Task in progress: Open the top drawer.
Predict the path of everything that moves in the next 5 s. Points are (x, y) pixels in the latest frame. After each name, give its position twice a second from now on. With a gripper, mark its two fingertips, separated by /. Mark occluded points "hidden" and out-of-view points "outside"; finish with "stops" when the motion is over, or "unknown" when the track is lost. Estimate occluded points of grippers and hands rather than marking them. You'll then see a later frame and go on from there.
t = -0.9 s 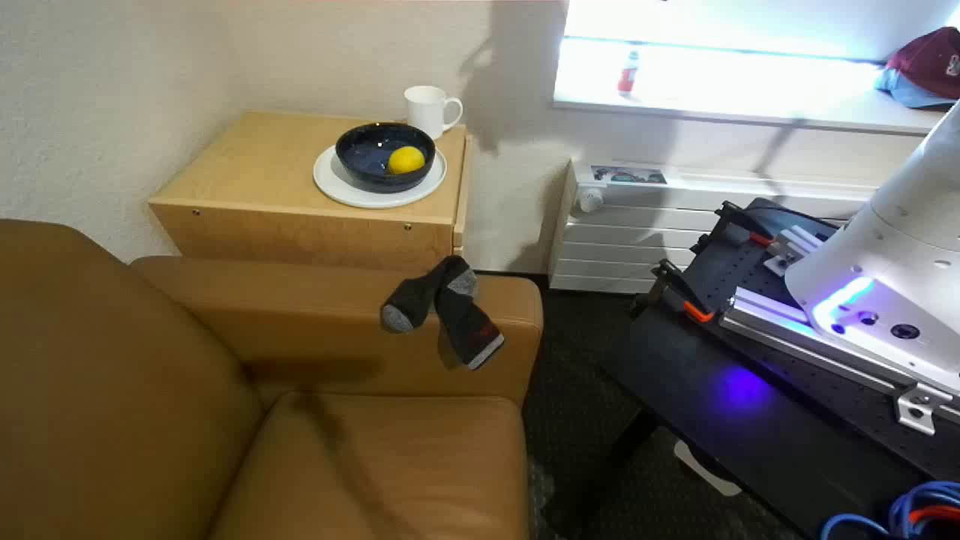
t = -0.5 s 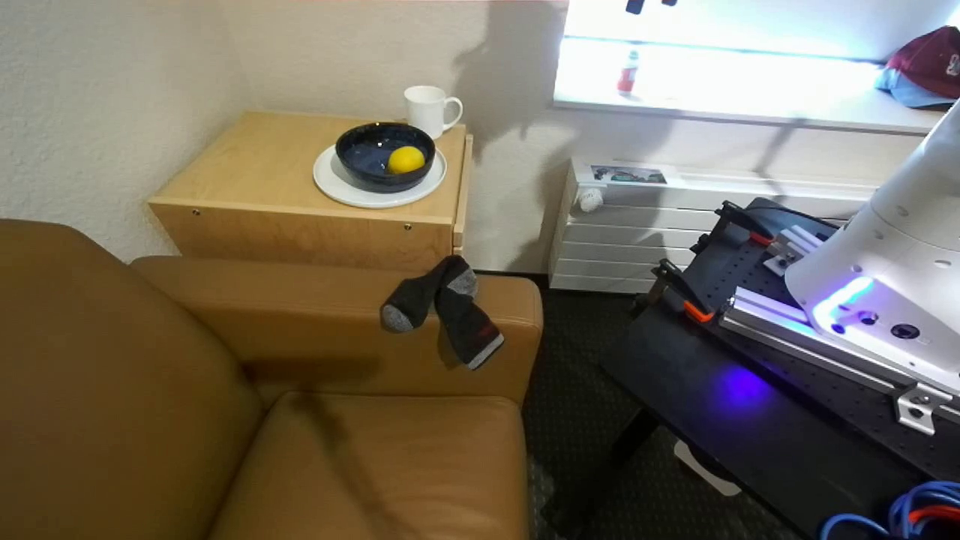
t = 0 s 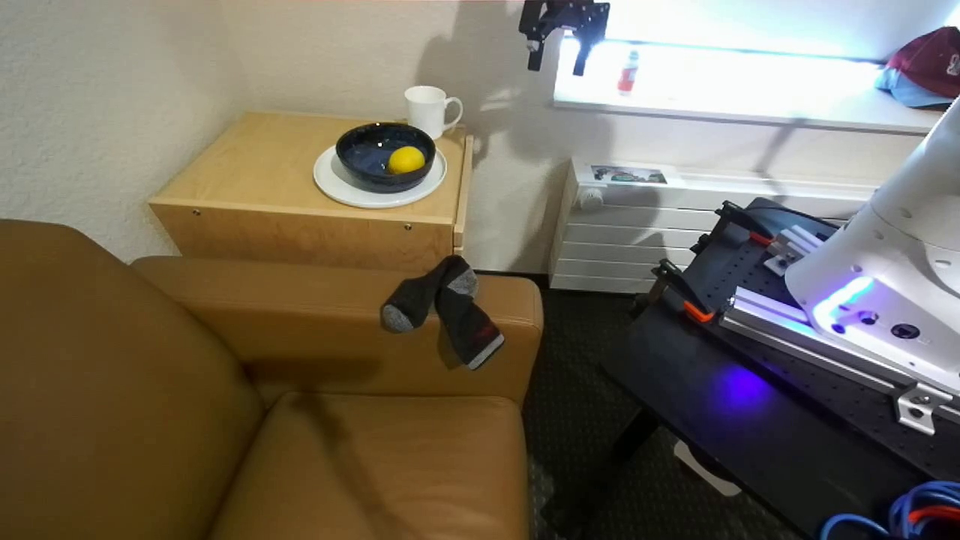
gripper: (575, 76)/(536, 71) (561, 84)/(521, 80) (541, 136)/(496, 132) (528, 155)/(484, 147) (525, 163)/(483, 156) (521, 181)/(481, 173) (522, 181)/(482, 174) (506, 183)/(468, 174) (505, 185)/(466, 175) (501, 198)/(463, 189) (505, 197)/(467, 189)

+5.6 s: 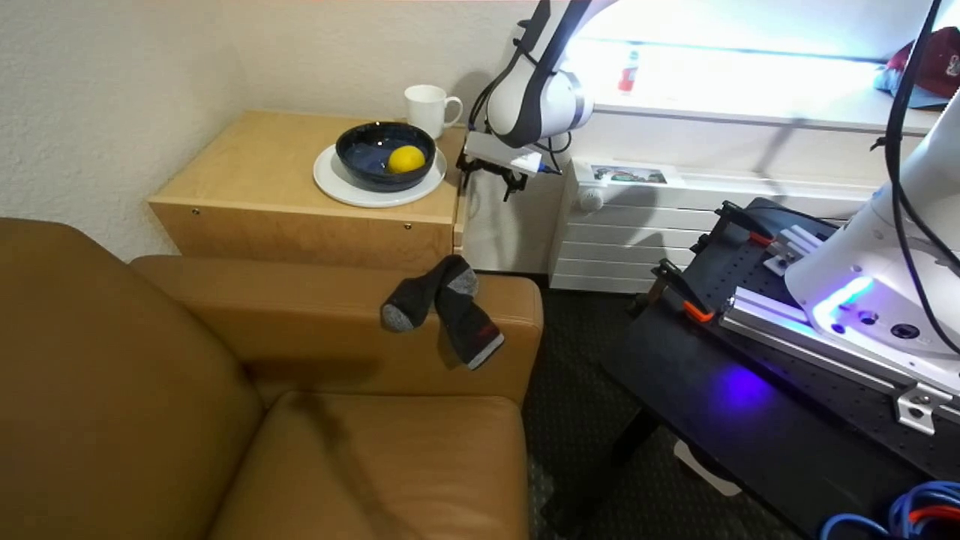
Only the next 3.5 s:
light wooden top drawer: (462, 192) (462, 192) (462, 192) (462, 192) (462, 192) (479, 193) (498, 194) (533, 198)
gripper: (504, 198)/(468, 186) (502, 198)/(468, 181) (498, 195)/(463, 180) (495, 201)/(460, 192) (497, 202)/(462, 192) (516, 202)/(479, 193) (577, 205)/(539, 196) (645, 210)/(605, 202)

